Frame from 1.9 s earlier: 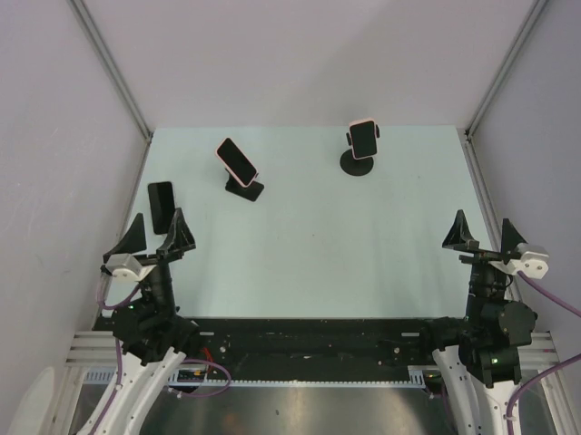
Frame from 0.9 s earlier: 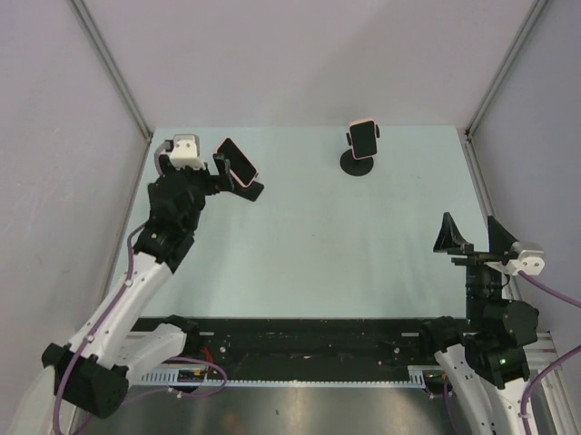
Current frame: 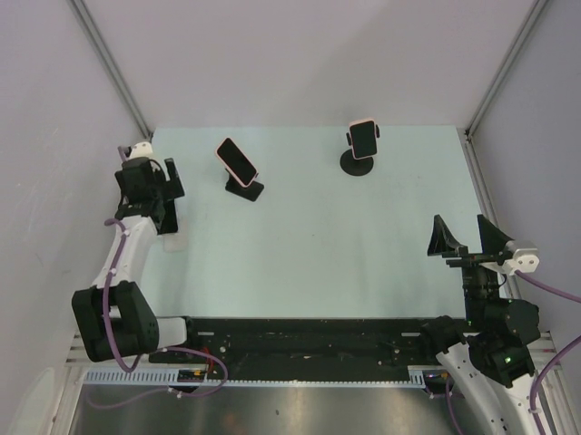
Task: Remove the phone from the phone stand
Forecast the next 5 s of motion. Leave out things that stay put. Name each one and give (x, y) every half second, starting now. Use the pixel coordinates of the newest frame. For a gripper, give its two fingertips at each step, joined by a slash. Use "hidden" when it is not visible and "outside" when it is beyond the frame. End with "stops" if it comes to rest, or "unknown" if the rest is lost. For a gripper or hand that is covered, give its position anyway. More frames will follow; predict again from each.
black phone: (162, 208) (162, 208) (162, 208) (162, 208) (162, 205) (178, 199) (204, 205) (239, 228) (243, 234) stops
robot's left gripper: (142, 193)/(173, 184) (142, 198)/(173, 190) (148, 197)/(177, 190) (150, 196)/(176, 190) (149, 193)/(174, 188) (156, 180)/(183, 175) (185, 189)/(209, 182) (229, 213)/(248, 205) (234, 220)/(252, 212) (235, 221)/(253, 213) (237, 222)/(256, 216)
robot's right gripper: (438, 214)/(479, 213) (436, 215)/(477, 213) (435, 215)/(476, 213) (434, 215)/(475, 213) (434, 215)/(475, 213) (430, 217)/(471, 212) (385, 212)/(418, 202) (314, 235)/(334, 223) (262, 255)/(280, 242) (241, 246)/(253, 236) (252, 238)/(252, 238)

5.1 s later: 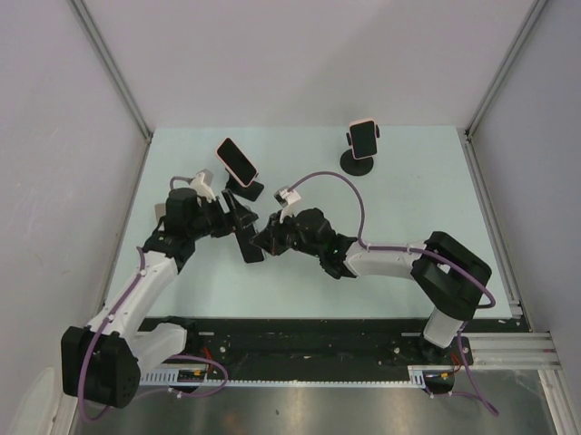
black phone: (248, 237) (306, 229) (398, 208) (424, 209) (432, 194) stops
robot's left gripper: (238, 222)/(256, 216) (220, 215)/(247, 215) (192, 216)/(225, 216) (185, 219)/(219, 218) (184, 219)/(219, 219) (184, 219)/(219, 219) (184, 219)/(218, 219) (183, 221)/(217, 220) (181, 221)/(216, 219) (173, 226)/(206, 219) (154, 222)/(185, 210)
robot's right gripper: (253, 238)/(253, 238) (311, 232)/(312, 232) (397, 211)/(398, 212) (429, 210)/(429, 211) (434, 195)/(434, 196) (430, 189)/(428, 198) (428, 178)/(425, 202) (432, 192)/(433, 219) (444, 179)/(458, 205) (418, 190)/(441, 205) (389, 210)/(416, 214)

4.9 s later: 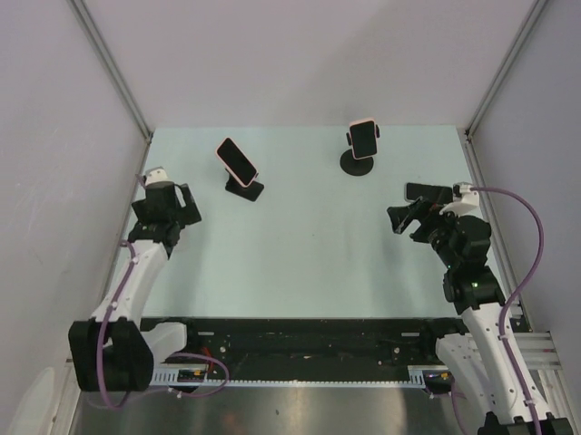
white phone stand: hidden (178, 230) (181, 228) (185, 227) (187, 224) (192, 221) (193, 222) (192, 219) (190, 217) (177, 185) (172, 154)
robot's left gripper: (158, 224)/(189, 212) (148, 219)/(177, 208) (162, 213)/(188, 205) (163, 222)/(187, 210) (174, 225)/(188, 215) (187, 221)/(191, 218) (188, 226)/(191, 223) (181, 217)/(183, 214) (184, 216)/(184, 215) (170, 177)/(170, 177) (167, 149)/(167, 149)
robot's right gripper: (390, 208)/(416, 213) (383, 219)/(412, 220) (382, 221)/(411, 222) (382, 220)/(411, 222) (382, 222)/(410, 223) (382, 222)/(410, 224) (382, 223)/(410, 225) (382, 224)/(410, 225) (381, 224)/(409, 226) (377, 226)/(404, 225) (370, 228)/(395, 222)

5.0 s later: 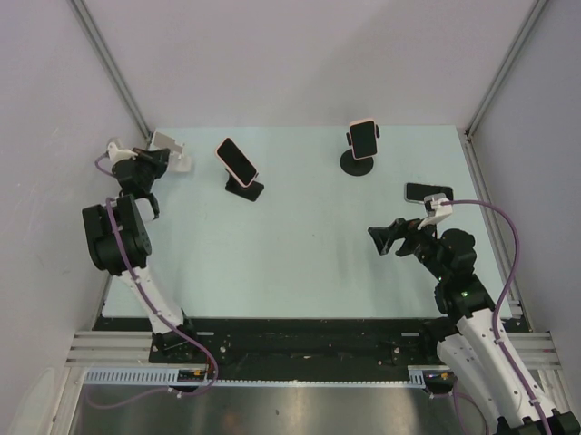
white phone stand: (172, 153) (174, 162) (172, 166) stops
phone in pink case: (237, 162) (237, 162) (237, 162) (237, 162) (237, 162) (237, 162) (237, 162) (237, 159) (237, 155) (254, 157) (283, 199)
robot's left gripper: (167, 149)/(167, 149) (167, 159)/(167, 159) (166, 168)/(168, 163) (164, 179)/(171, 163) (177, 187)/(185, 168) (202, 154)/(216, 145) (217, 155)/(229, 150) (226, 154)/(227, 154) (226, 151)/(227, 150) (240, 145)/(241, 145) (277, 182)/(278, 183)
robot's right gripper: (370, 228)/(396, 222) (367, 229)/(393, 222) (367, 230)/(392, 222) (367, 230)/(392, 222) (368, 230)/(394, 221) (369, 230)/(395, 220) (368, 230)/(393, 221) (368, 230)/(393, 221) (369, 230)/(395, 220) (359, 235)/(382, 224) (331, 250)/(345, 236)

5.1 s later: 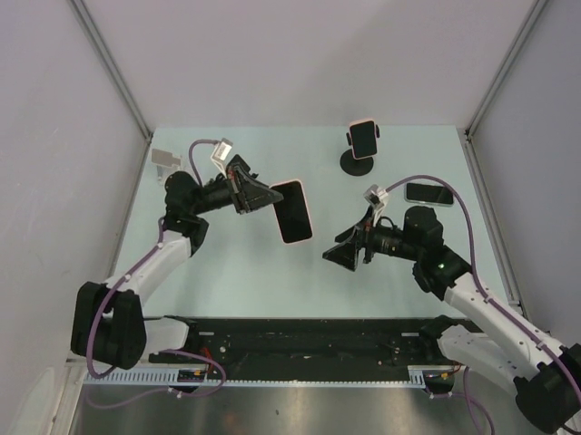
phone in pink case: (291, 211) (292, 235) (292, 245) (297, 246) (339, 218) (403, 204) (431, 211) (434, 221) (432, 218) stops
robot's left gripper: (283, 194)/(283, 195) (286, 219)/(286, 221) (287, 225)/(286, 227) (281, 221)/(280, 235) (232, 212)/(257, 226) (205, 221)/(237, 229) stops
robot's right gripper: (323, 253)/(335, 238) (303, 250)/(309, 236) (296, 252)/(297, 244) (301, 247)/(302, 246) (344, 212)/(345, 212) (402, 207)/(403, 209) (432, 214)/(432, 216) (435, 220)/(435, 222) (434, 219)/(434, 221) (435, 216)/(434, 219) (442, 201)/(437, 220)

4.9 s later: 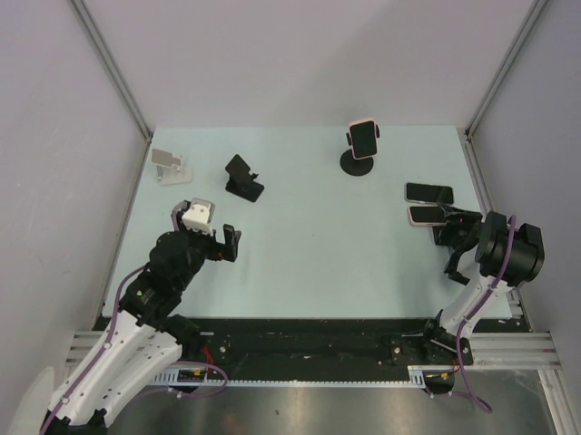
black folding phone stand: (243, 179) (243, 179) (243, 179) (243, 179) (243, 179) (243, 179) (243, 179) (243, 179) (243, 179) (242, 179) (224, 188)
robot's left gripper: (207, 223)/(240, 231) (207, 222)/(239, 231) (206, 222)/(239, 231) (207, 222)/(239, 231) (206, 222)/(239, 231) (203, 212)/(235, 209) (210, 186)/(235, 176) (225, 175)/(242, 169) (235, 177)/(244, 174) (236, 171)/(237, 171) (211, 184)/(211, 184)
robot's right gripper: (441, 202)/(436, 219) (443, 203)/(441, 228) (440, 198)/(441, 224) (440, 194)/(442, 220) (436, 196)/(448, 220) (396, 199)/(424, 206) (398, 222)/(428, 219) (403, 236)/(437, 230) stops

